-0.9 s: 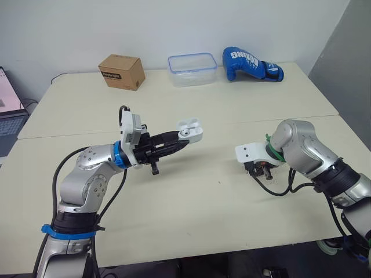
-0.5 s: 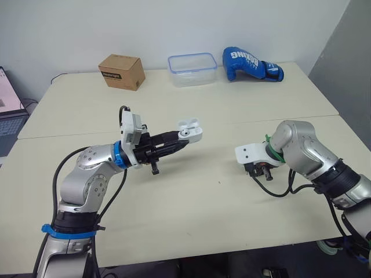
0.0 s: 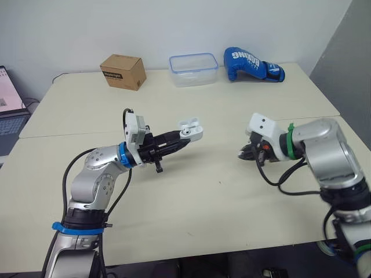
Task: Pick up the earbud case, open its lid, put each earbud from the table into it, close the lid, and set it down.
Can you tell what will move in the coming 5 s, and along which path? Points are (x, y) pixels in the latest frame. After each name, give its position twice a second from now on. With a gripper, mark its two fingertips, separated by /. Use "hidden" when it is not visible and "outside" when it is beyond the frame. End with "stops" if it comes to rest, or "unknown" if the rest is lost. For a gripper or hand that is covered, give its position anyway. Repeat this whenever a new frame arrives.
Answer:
white earbud case: (191, 130) (191, 130) (197, 128) (200, 125) (202, 122) (202, 120) (200, 123) (196, 130) (194, 134) (193, 138) (192, 142)
white earbud: (186, 131) (187, 131) (191, 129) (195, 125) (197, 122) (197, 121) (194, 123) (190, 130) (189, 135) hidden hidden
white earbud: (241, 153) (227, 125) (217, 115) (211, 111) (209, 114) (208, 116) (205, 122) (201, 129) (200, 133) hidden hidden
left gripper: (191, 140)/(187, 133) (191, 139)/(188, 132) (195, 138)/(192, 130) (199, 134)/(196, 126) (201, 131)/(198, 123) (202, 129)/(198, 122) (199, 132)/(195, 125) (194, 139)/(191, 131) (193, 144)/(189, 135) (192, 145)/(189, 137) (191, 148)/(188, 141)
right gripper: (238, 156)/(241, 152) (222, 127)/(226, 123) (211, 117)/(217, 113) (205, 113)/(211, 108) (204, 115)/(210, 110) (203, 115)/(218, 105) (206, 112)/(227, 98) (210, 113)/(218, 103) (199, 125)/(202, 120) (191, 126)/(193, 123) (197, 131)/(198, 128)

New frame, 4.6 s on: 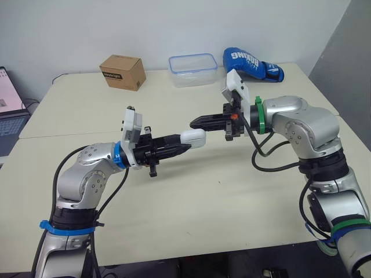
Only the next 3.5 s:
white earbud case: (193, 138) (191, 143) (190, 148) (188, 153) (187, 155) (186, 158) (185, 160) (191, 159)
left gripper: (192, 145)/(188, 137) (191, 149)/(187, 142) (190, 152)/(186, 148) (188, 156)/(185, 153) (182, 159)/(179, 156) (176, 162)/(173, 159) (170, 165)/(166, 163) (156, 186)/(145, 182)
right gripper: (190, 126)/(191, 123) (198, 132)/(200, 130) (207, 139)/(208, 137) (216, 146)/(217, 144) (219, 149)/(220, 147) (222, 152)/(223, 150) (225, 155)/(227, 153) (226, 177)/(227, 175)

